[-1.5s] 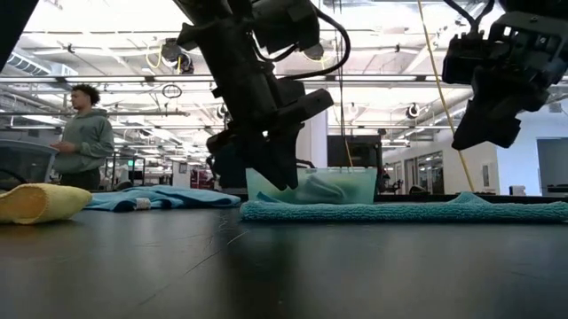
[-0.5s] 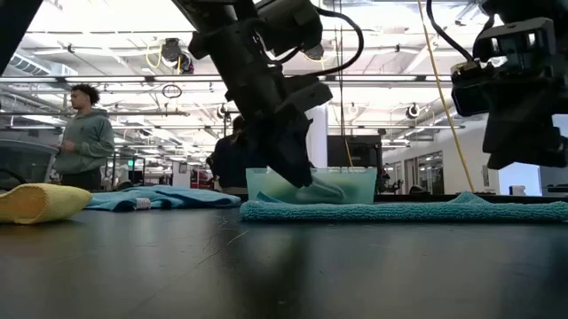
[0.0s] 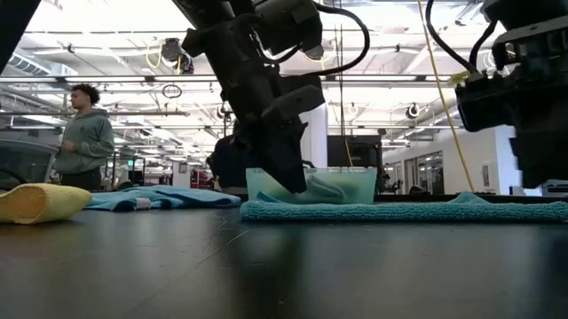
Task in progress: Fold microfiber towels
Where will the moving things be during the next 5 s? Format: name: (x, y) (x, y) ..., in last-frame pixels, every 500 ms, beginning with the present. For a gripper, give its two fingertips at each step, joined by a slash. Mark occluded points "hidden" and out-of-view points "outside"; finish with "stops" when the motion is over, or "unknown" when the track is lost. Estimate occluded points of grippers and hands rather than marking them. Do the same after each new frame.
teal microfiber towel: (410, 209) (410, 209) (410, 209) (410, 209) (408, 209) (406, 208) (402, 204) (398, 201) (430, 202) (439, 198) (404, 195)
robot's left gripper: (296, 190)/(302, 189) (297, 190)/(304, 189) (297, 189)/(304, 188) (297, 189)/(304, 188) (297, 189)/(304, 188) (296, 189)/(303, 188) (279, 198)/(280, 198) (316, 174)/(317, 174) (321, 163)/(322, 162) (319, 157)/(320, 157) (253, 146)/(254, 146)
robot's right gripper: (526, 169)/(531, 184) outside outside (535, 202)/(553, 213) (545, 225)/(548, 227) (544, 217)/(544, 217) (512, 174)/(512, 174) (482, 154)/(482, 154) (560, 173)/(560, 174) (553, 157)/(553, 157) (445, 158)/(445, 158)

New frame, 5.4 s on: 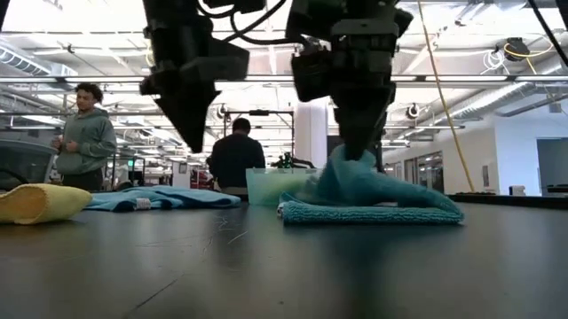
teal microfiber towel: (370, 193) (340, 191) (316, 192) (314, 202) stops
robot's left gripper: (198, 153)/(199, 153) (185, 148)/(185, 148) (186, 148)/(187, 148) (233, 139)/(234, 139) (289, 159)/(289, 159) (291, 191)/(292, 191) (294, 197)/(295, 196) stops
robot's right gripper: (352, 161)/(352, 161) (307, 149)/(307, 149) (278, 131)/(278, 144) (295, 117)/(297, 130) (370, 96)/(370, 96) (370, 141)/(370, 141) (358, 91)/(358, 91) (358, 87)/(358, 87) (358, 87)/(358, 87) (383, 104)/(383, 104) (384, 107)/(384, 107)

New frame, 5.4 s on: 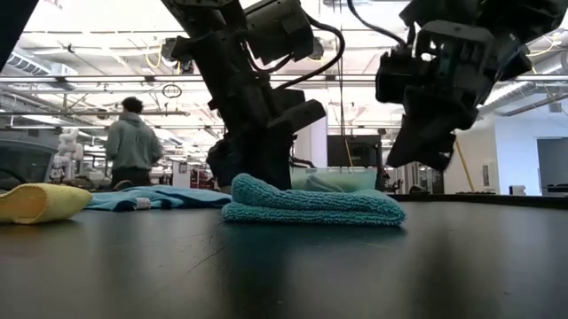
teal microfiber towel: (311, 202) (311, 202) (311, 202) (308, 202) (307, 202) (308, 202) (306, 202) (302, 201) (311, 200) (361, 193) (341, 170)
robot's left gripper: (287, 198)/(289, 198) (286, 198)/(288, 198) (286, 198)/(288, 198) (305, 206)/(308, 205) (301, 205)/(304, 204) (319, 195)/(322, 194) (318, 196)/(321, 195) (316, 197)/(320, 195) (309, 201)/(313, 200) (288, 195)/(289, 195) (238, 111)/(238, 111)
robot's right gripper: (390, 163)/(390, 163) (409, 173)/(410, 176) (394, 177)/(410, 201) (380, 169)/(395, 196) (396, 183)/(413, 209) (381, 188)/(398, 213) (362, 186)/(377, 209) (349, 193)/(362, 214) (377, 203)/(377, 204) (376, 176)/(376, 176) (342, 134)/(342, 134)

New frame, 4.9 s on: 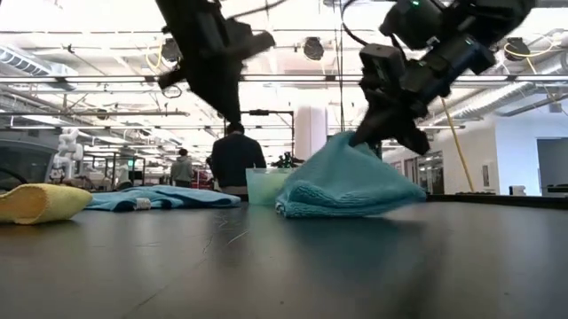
teal microfiber towel: (348, 180) (313, 131) (281, 110) (278, 143) (303, 172) (308, 171) stops
robot's left gripper: (239, 126)/(240, 126) (235, 100)/(236, 100) (221, 105)/(221, 104) (212, 104)/(213, 104) (213, 104)/(214, 104) (214, 105)/(216, 104) (235, 114)/(236, 114) (270, 128)/(271, 127) (292, 152)/(294, 151) (297, 145)/(298, 144) (295, 161)/(296, 160)
robot's right gripper: (352, 146)/(352, 146) (310, 70)/(310, 70) (280, 72)/(280, 72) (284, 99)/(284, 99) (339, 167)/(339, 167) (339, 161)/(343, 162) (342, 79)/(350, 84) (357, 58)/(365, 67) (383, 100)/(390, 105) (385, 118)/(391, 122) (360, 100)/(367, 106)

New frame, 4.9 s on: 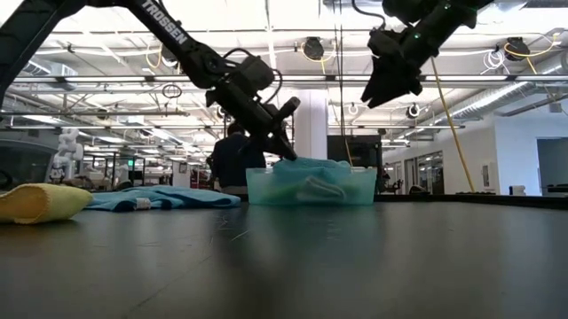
robot's left gripper: (296, 157)/(298, 156) (299, 163)/(300, 162) (285, 169)/(285, 169) (287, 159)/(286, 164) (281, 161)/(278, 169) (284, 176)/(279, 183) (286, 164)/(284, 174) (283, 175)/(280, 183) (284, 178)/(283, 182) (283, 182)/(283, 182) (290, 158)/(290, 158)

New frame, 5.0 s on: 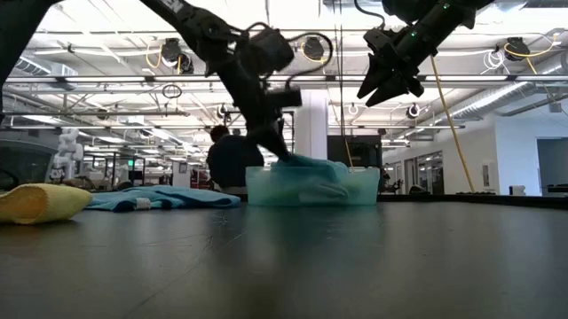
robot's left gripper: (289, 160)/(289, 160) (285, 166)/(285, 167) (271, 164)/(273, 167) (259, 127)/(272, 125) stops
robot's right gripper: (358, 98)/(366, 105) (358, 98)/(366, 105) (357, 101)/(365, 109) (335, 136)/(344, 146) (340, 147)/(350, 155) (333, 164)/(343, 171) (327, 158)/(336, 166) (323, 157)/(329, 161) (309, 146)/(309, 146) (316, 133)/(316, 133) (324, 143)/(325, 144)

